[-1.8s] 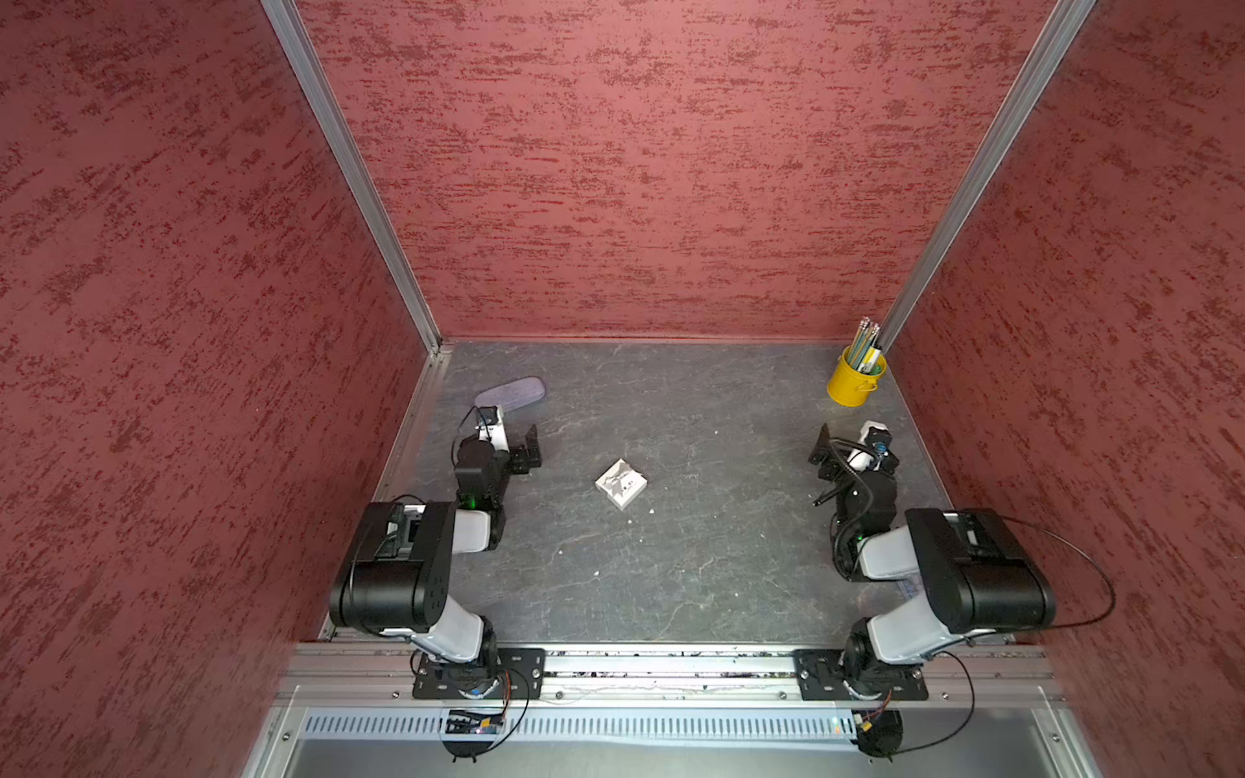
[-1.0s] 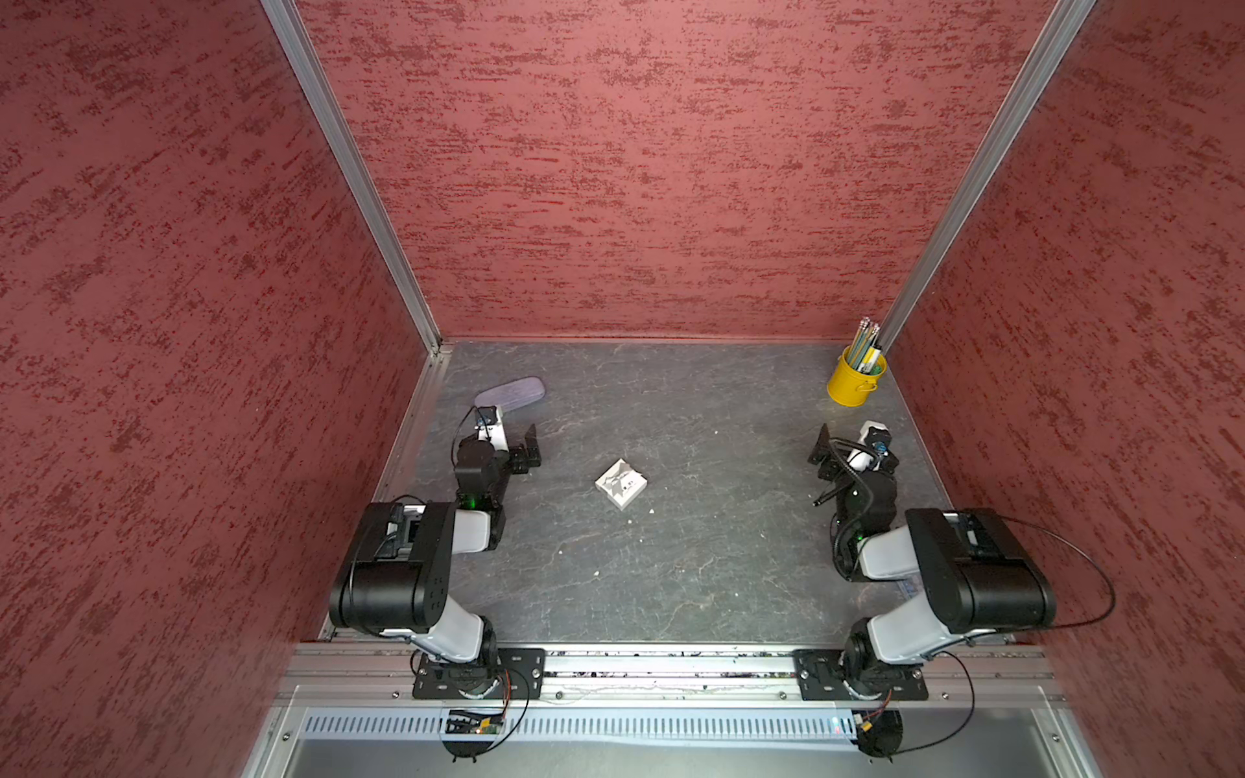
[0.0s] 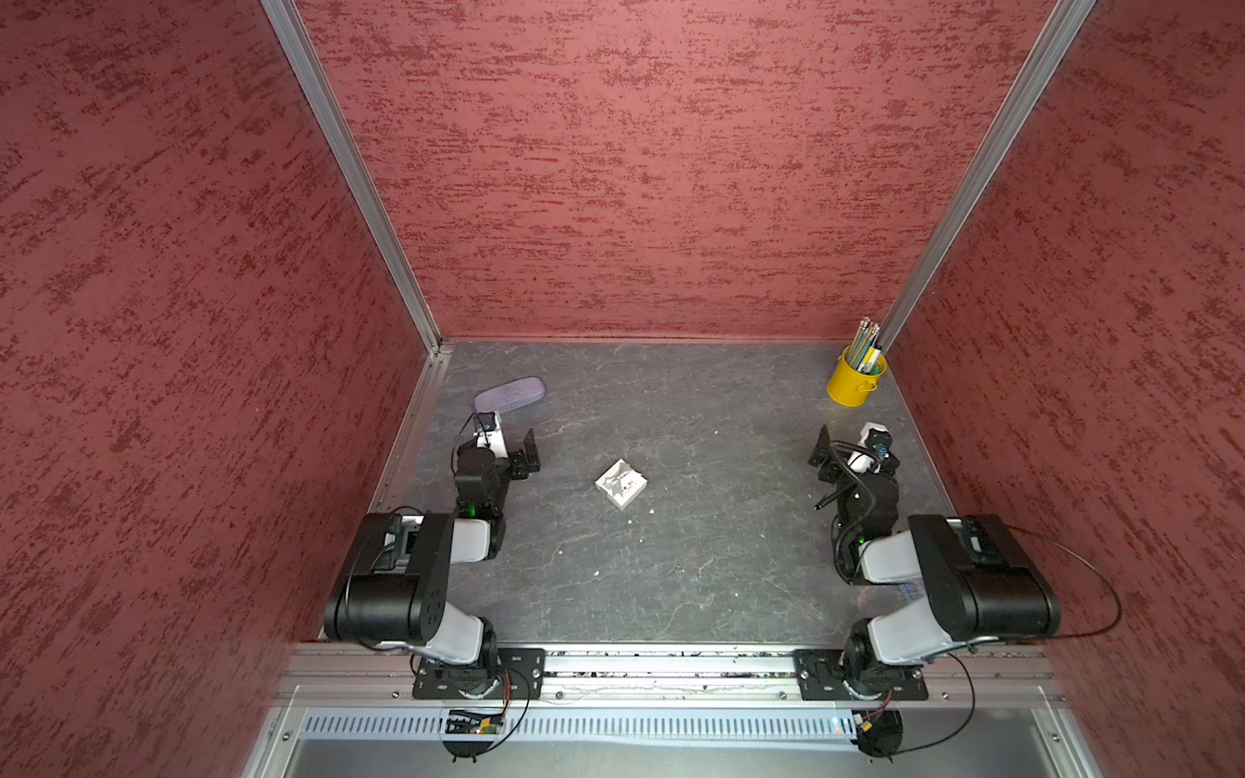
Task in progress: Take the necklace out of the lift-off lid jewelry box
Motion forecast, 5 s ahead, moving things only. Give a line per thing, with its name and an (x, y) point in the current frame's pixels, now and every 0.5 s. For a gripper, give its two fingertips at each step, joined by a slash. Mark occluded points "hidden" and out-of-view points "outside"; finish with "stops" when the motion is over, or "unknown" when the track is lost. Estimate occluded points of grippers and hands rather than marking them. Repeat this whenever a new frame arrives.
robot's left gripper: (485, 435)/(531, 432) (459, 435)/(499, 417) (560, 499)/(571, 493) (601, 492)/(604, 491) (599, 476)/(606, 473) (582, 493)/(589, 490) (570, 497)/(577, 493) (564, 496)/(571, 493) (561, 499)/(571, 494) (549, 496)/(587, 486) (552, 475)/(595, 478)
robot's right gripper: (826, 428)/(874, 439) (824, 369)/(870, 381) (652, 431)/(691, 418) (642, 466)/(682, 454) (638, 456)/(680, 450) (619, 477)/(661, 478) (605, 475)/(647, 476) (604, 474)/(646, 470) (610, 476)/(648, 469) (613, 478)/(648, 470) (621, 480)/(658, 471)

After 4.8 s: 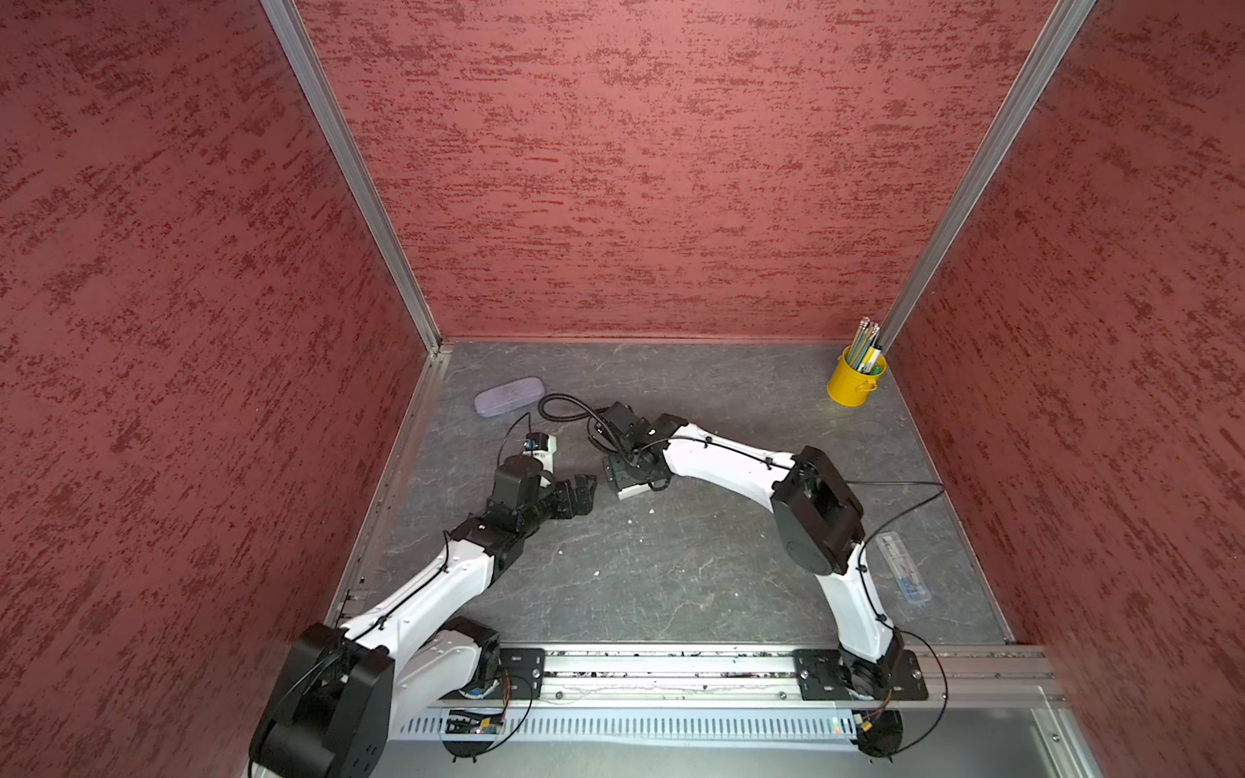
white box lid with bow: (628, 477) (628, 477) (628, 477) (630, 475) (641, 468) (660, 457) stops
white jewelry box base: (628, 480) (628, 480) (628, 480) (630, 479) (641, 472) (660, 461) stops
robot's left gripper: (553, 482)/(595, 480) (557, 484)/(598, 491) (562, 481)/(599, 490) (566, 482)/(599, 492) (593, 479)/(623, 500) (619, 463)/(653, 499) (623, 451)/(655, 488) (633, 446)/(661, 488) (635, 447)/(660, 489) (639, 452)/(658, 486) (634, 457)/(652, 487)
robot's right gripper: (617, 477)/(651, 468) (617, 479)/(658, 469) (609, 476)/(647, 465) (617, 476)/(647, 467) (625, 470)/(657, 460) (644, 455)/(677, 446) (644, 462)/(675, 451) stops

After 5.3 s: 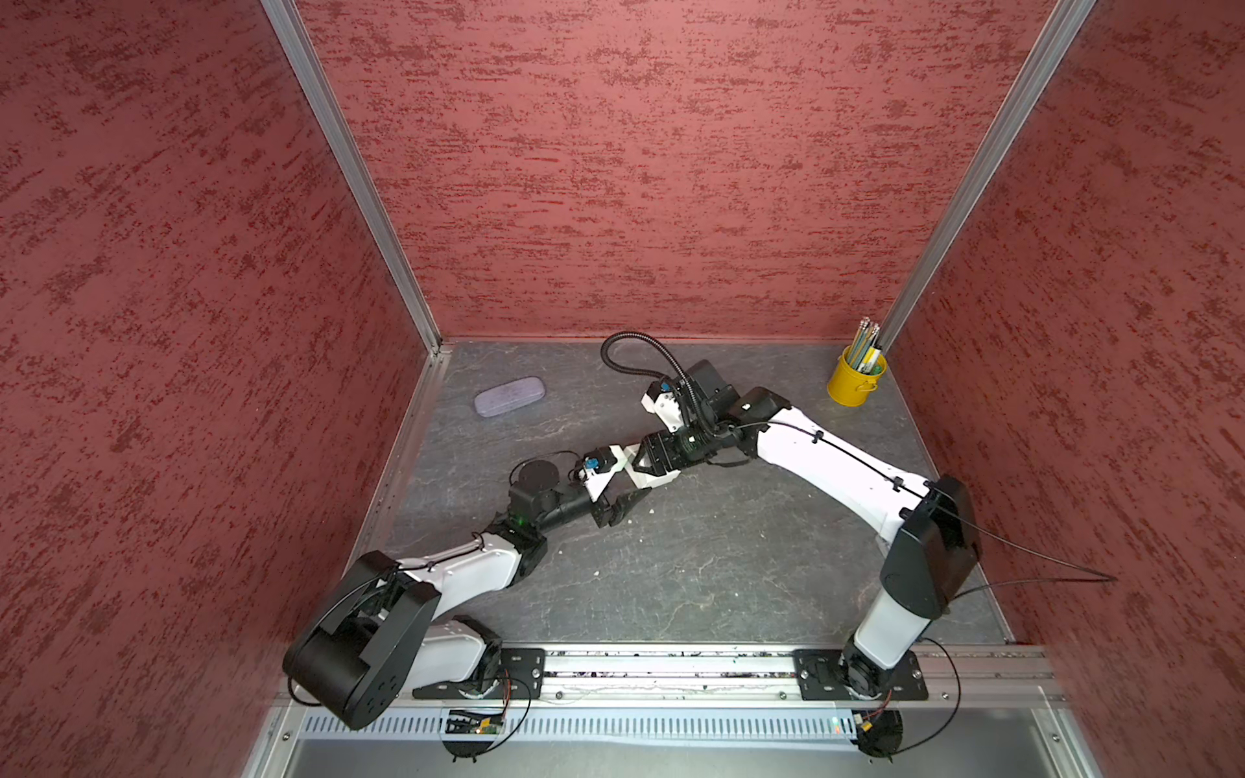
white box lid with bow: (656, 461) (685, 440) (727, 469) (735, 475) (735, 475) hidden hidden hidden hidden hidden hidden
white jewelry box base: (654, 467) (650, 469) (650, 469) (652, 469) (655, 470) (658, 476) (663, 485) (667, 494) stops
grey square insert pad: hidden (650, 469) (650, 469) (652, 469) (655, 470) (658, 476) (663, 485) (667, 494) stops
thin silver necklace: hidden (650, 469) (650, 469) (652, 469) (655, 470) (658, 476) (663, 485) (667, 494) (669, 500) hidden hidden
robot's left gripper: (630, 458)/(649, 488) (629, 462)/(648, 491) (629, 463)/(648, 493) (634, 464)/(652, 494) (638, 463)/(656, 494) (637, 466)/(655, 496) (620, 469)/(651, 509) (583, 484)/(622, 494) (594, 496)/(617, 492) (619, 508)/(635, 504) (629, 508)/(644, 504)
robot's right gripper: (638, 464)/(665, 456) (668, 443)/(696, 440) (719, 455)/(755, 458) (715, 445)/(741, 447) (663, 461)/(682, 460) (669, 465)/(670, 465) (670, 464)/(671, 464) (682, 486)/(687, 485) (681, 487)/(697, 484) (657, 493)/(675, 489) (659, 504)/(681, 499)

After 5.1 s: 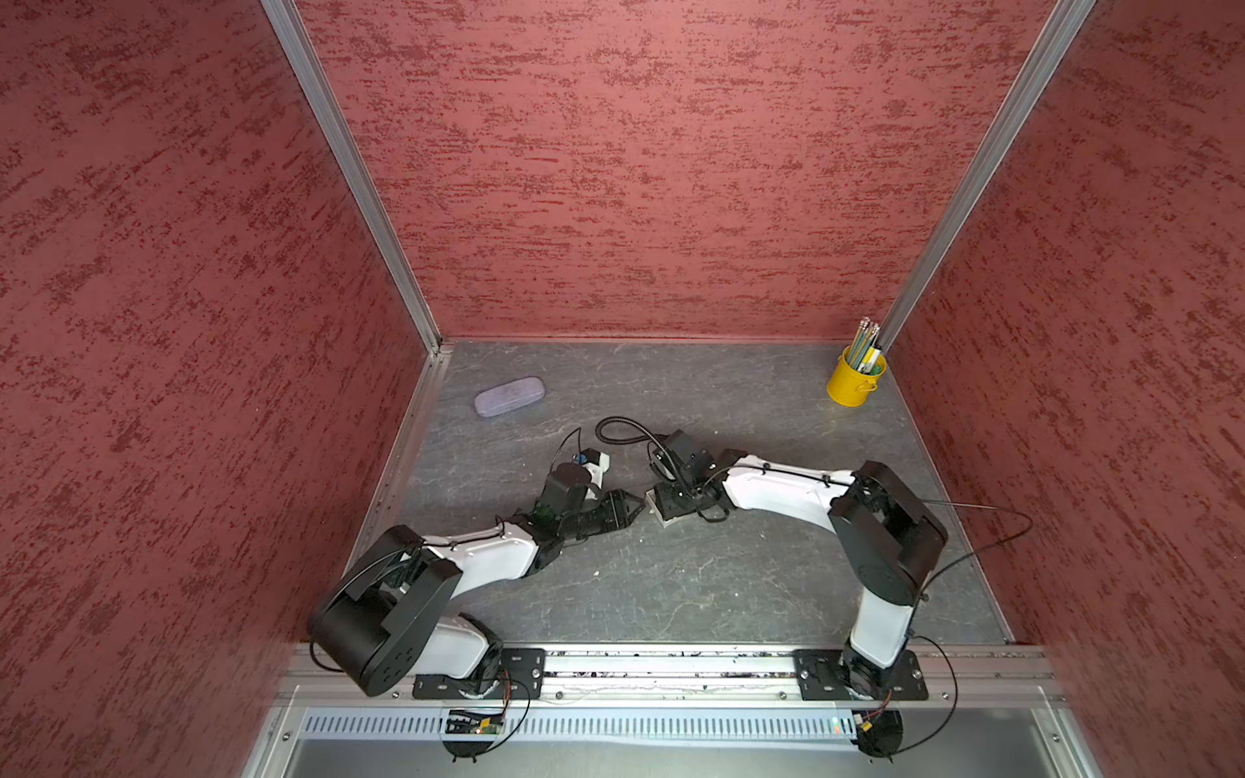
grey square insert pad: (669, 502) (669, 502) (672, 491) (675, 481) (678, 464) (679, 437) (681, 410) (679, 414) (679, 416) (673, 416) (683, 423)
thin silver necklace: hidden hidden hidden hidden (676, 462) (678, 434) (681, 407) (679, 408) (679, 410) (673, 412) hidden
robot's left gripper: (629, 508)/(644, 504) (628, 507)/(643, 503) (634, 493)/(648, 489) (637, 490)/(650, 487) (630, 453)/(643, 453) (658, 429)/(673, 434) (664, 422)/(678, 426) (669, 412)/(675, 414) (671, 412)/(672, 412) (662, 410)/(663, 410) (676, 432)/(676, 433)
robot's right gripper: (659, 505)/(681, 500) (666, 504)/(674, 502) (673, 500)/(675, 499) (674, 496)/(676, 495) (680, 461)/(681, 461) (681, 421)/(682, 421) (677, 414)/(679, 414) (676, 417)/(678, 417) (673, 422)/(682, 419) (696, 423)/(713, 414) (682, 432)/(701, 419)

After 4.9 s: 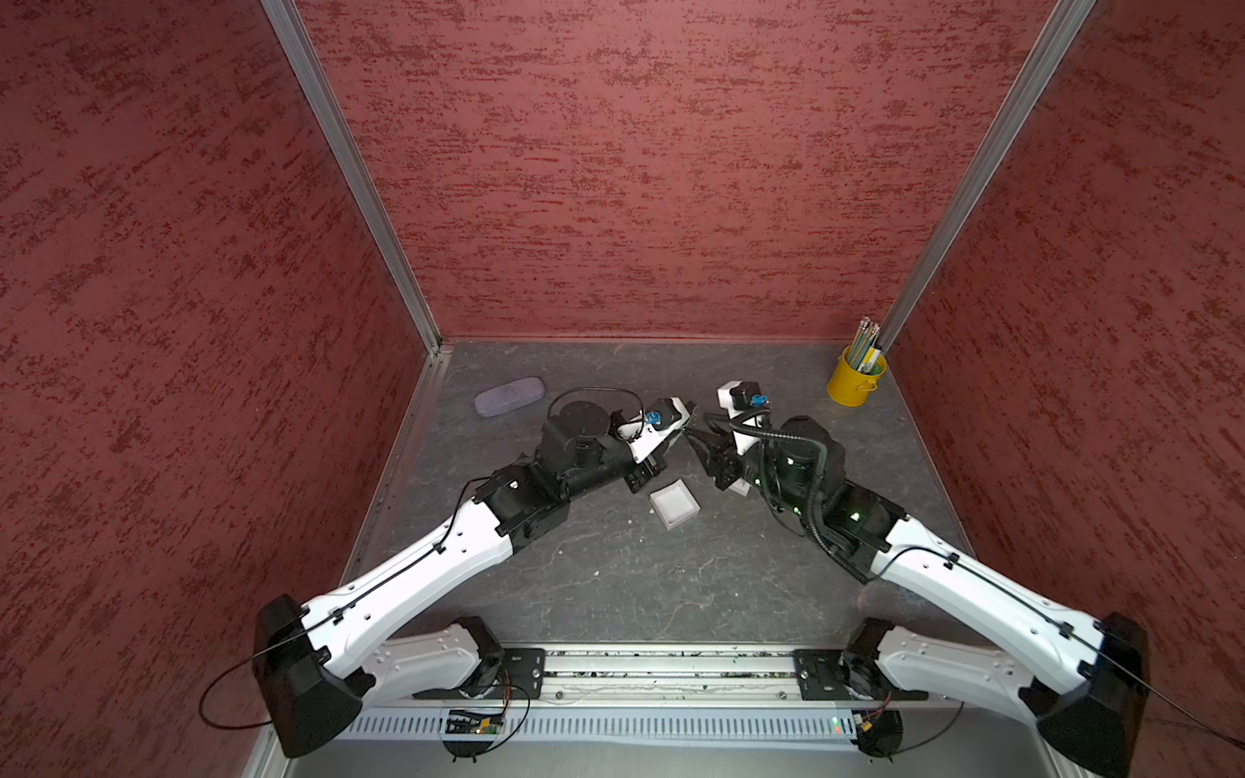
grey square insert pad: (683, 422) (685, 426) (682, 427) (681, 428) (679, 430) (670, 439) (657, 456) (626, 483) (603, 500) (605, 498) (613, 459)
thin silver necklace: hidden hidden hidden hidden hidden hidden hidden (554, 420) (537, 464) (561, 457) hidden
robot's left gripper: (676, 429)/(676, 430) (671, 432)/(672, 433) (668, 431)/(669, 432) (668, 433)/(668, 434) (667, 438)/(668, 439) (664, 444)/(664, 445) (648, 471)/(648, 472) (621, 495)/(622, 496) (598, 509)/(599, 510) (602, 511)/(602, 512) (609, 467)/(610, 467)
robot's right gripper: (683, 431)/(702, 419) (680, 436)/(697, 422) (678, 434)/(692, 425) (678, 430)/(690, 422) (679, 427)/(679, 427) (684, 417)/(685, 417) (673, 378)/(674, 378) (593, 375)/(594, 374) (538, 433)/(538, 432) (592, 432)/(602, 428) (649, 402)/(666, 395)

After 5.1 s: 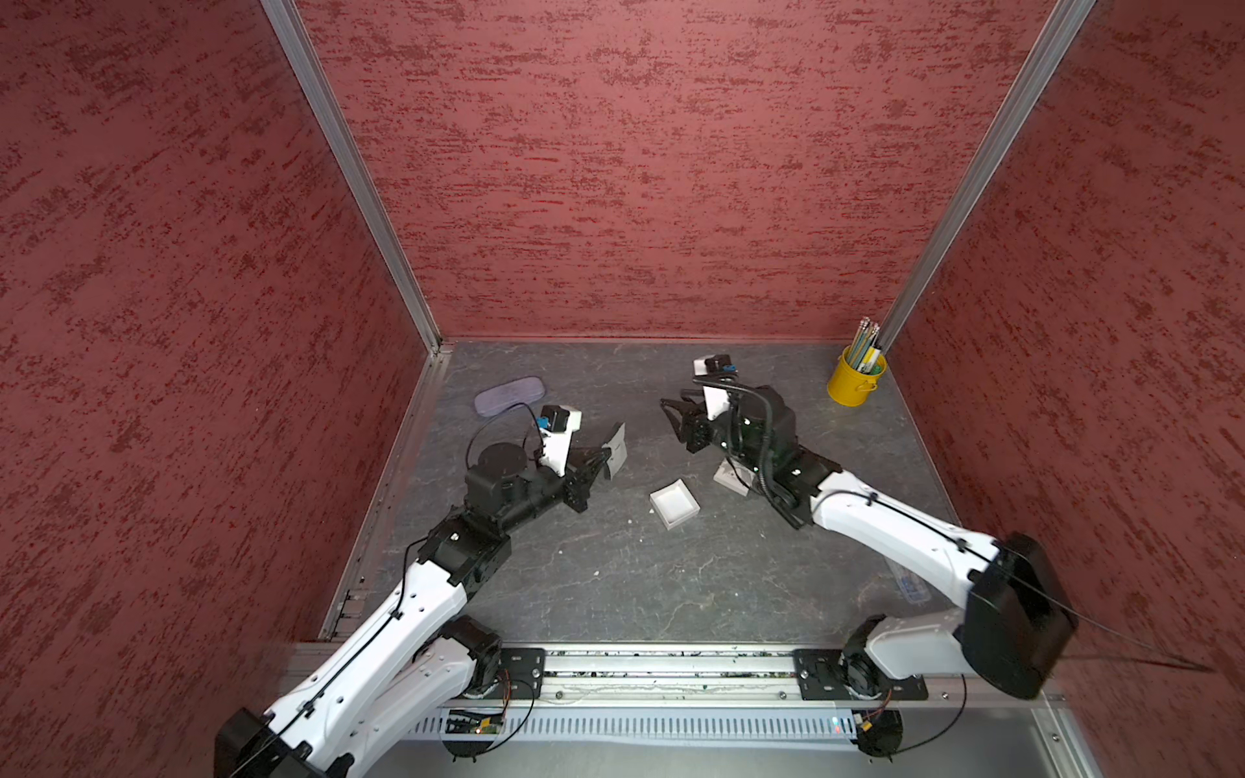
grey square insert pad: (615, 449) (640, 422) (644, 427) (644, 430) (669, 455) (678, 491) (681, 499) (677, 491) (673, 492) (673, 500) (675, 504)
robot's left gripper: (609, 451)/(609, 452) (624, 419)/(625, 420) (628, 422)/(628, 423) (625, 422)/(631, 431) (616, 456)/(631, 455) (644, 511)/(651, 508) (650, 500)/(651, 500) stops
robot's right gripper: (663, 401)/(681, 393) (669, 429)/(683, 410) (656, 433)/(657, 421) (657, 430)/(657, 430) (678, 455)/(679, 455) (692, 497)/(692, 497) (693, 502)/(693, 502) (689, 492)/(689, 492) (684, 494)/(684, 494) (679, 504)/(680, 504) (676, 499)/(692, 500)

